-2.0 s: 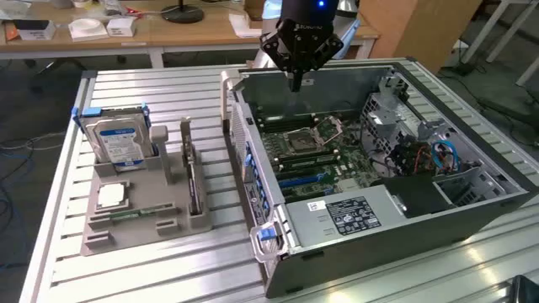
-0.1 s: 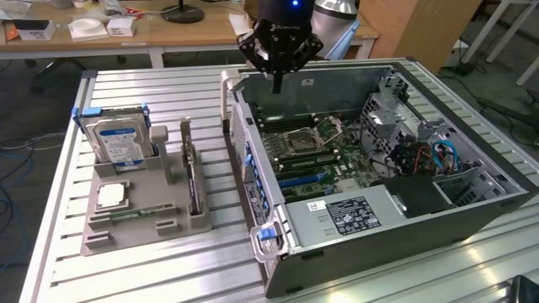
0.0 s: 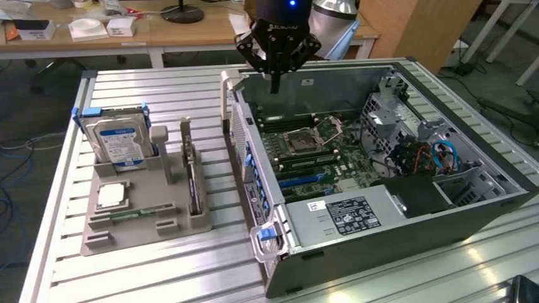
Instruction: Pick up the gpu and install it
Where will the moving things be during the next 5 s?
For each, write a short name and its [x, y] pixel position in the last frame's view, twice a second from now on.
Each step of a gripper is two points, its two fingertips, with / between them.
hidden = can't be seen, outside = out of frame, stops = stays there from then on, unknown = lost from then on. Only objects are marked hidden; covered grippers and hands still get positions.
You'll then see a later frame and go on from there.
black two-finger gripper: [272, 93]/[277, 93] [262, 94]/[267, 94] [253, 95]/[258, 95] [243, 95]/[248, 95] [234, 96]/[238, 96] [222, 97]/[227, 97] [211, 98]/[216, 98] [199, 99]/[204, 99] [187, 100]/[192, 100] [178, 101]/[183, 101] [171, 102]/[177, 102]

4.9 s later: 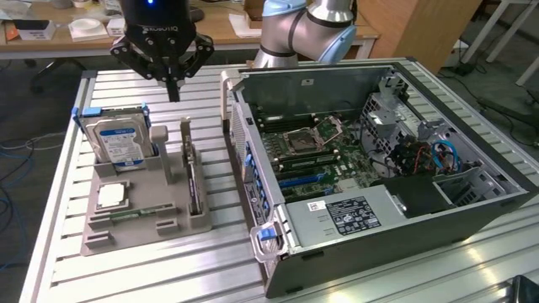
black two-finger gripper: [172, 102]/[177, 102] [169, 102]/[179, 102] [167, 102]/[182, 101] [164, 102]/[184, 101] [161, 102]/[188, 100] [160, 104]/[189, 102] [161, 109]/[189, 107] [161, 116]/[190, 113] [163, 124]/[191, 120] [164, 131]/[192, 127] [165, 139]/[192, 135]

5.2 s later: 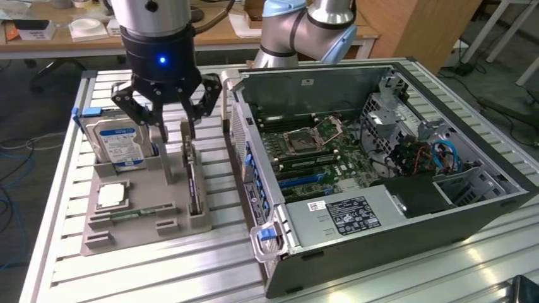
black two-finger gripper: [165, 142]/[193, 139] [166, 149]/[194, 145] [167, 154]/[195, 149] [168, 156]/[195, 151] [169, 158]/[196, 154] [171, 161]/[198, 157] [172, 164]/[199, 159] [174, 166]/[200, 162] [174, 169]/[200, 164] [175, 171]/[201, 167] [175, 175]/[201, 171]

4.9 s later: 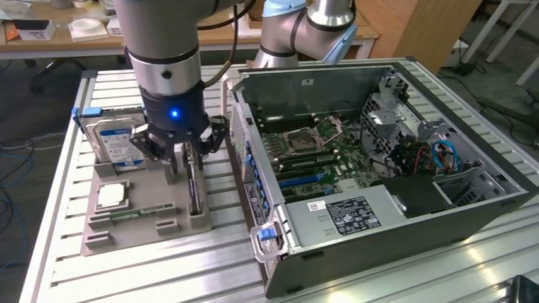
black two-finger gripper: [175, 174]/[201, 170] [176, 177]/[202, 173] [177, 180]/[202, 176] [178, 183]/[203, 179] [179, 186]/[204, 182] stops

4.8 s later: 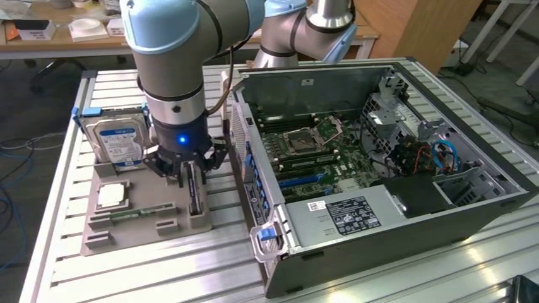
graphics card: [191, 173] [191, 173] [191, 173] [191, 173] [191, 170] [190, 168] [189, 162] [188, 155] [187, 146] [185, 136] [184, 126]
black two-finger gripper: [181, 188]/[205, 184] [185, 187]/[201, 185] [187, 187]/[200, 185] [187, 187]/[200, 185] [186, 184]/[199, 182] [185, 181]/[199, 179] [184, 175]/[198, 173] [183, 167]/[197, 165] [181, 157]/[195, 155] [179, 147]/[194, 145] [178, 137]/[192, 135]

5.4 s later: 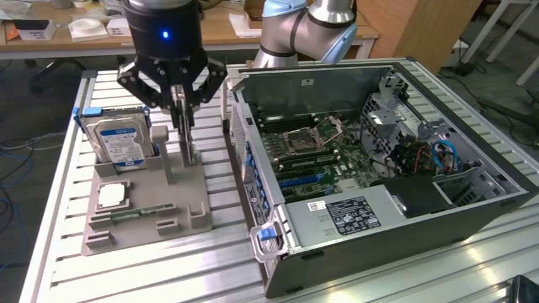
graphics card: [183, 118] [182, 108] [180, 97] [178, 85] [180, 78] [187, 77] [208, 75] [223, 74] [240, 73] [256, 72] [270, 72]
black two-finger gripper: [176, 128]/[191, 126] [174, 118]/[190, 116] [172, 106]/[189, 104] [170, 93]/[187, 91] [172, 85]/[189, 84] [179, 84]/[196, 83] [200, 83]/[216, 82] [214, 82]/[230, 81] [230, 81]/[246, 80] [247, 81]/[262, 80] [261, 81]/[276, 80]

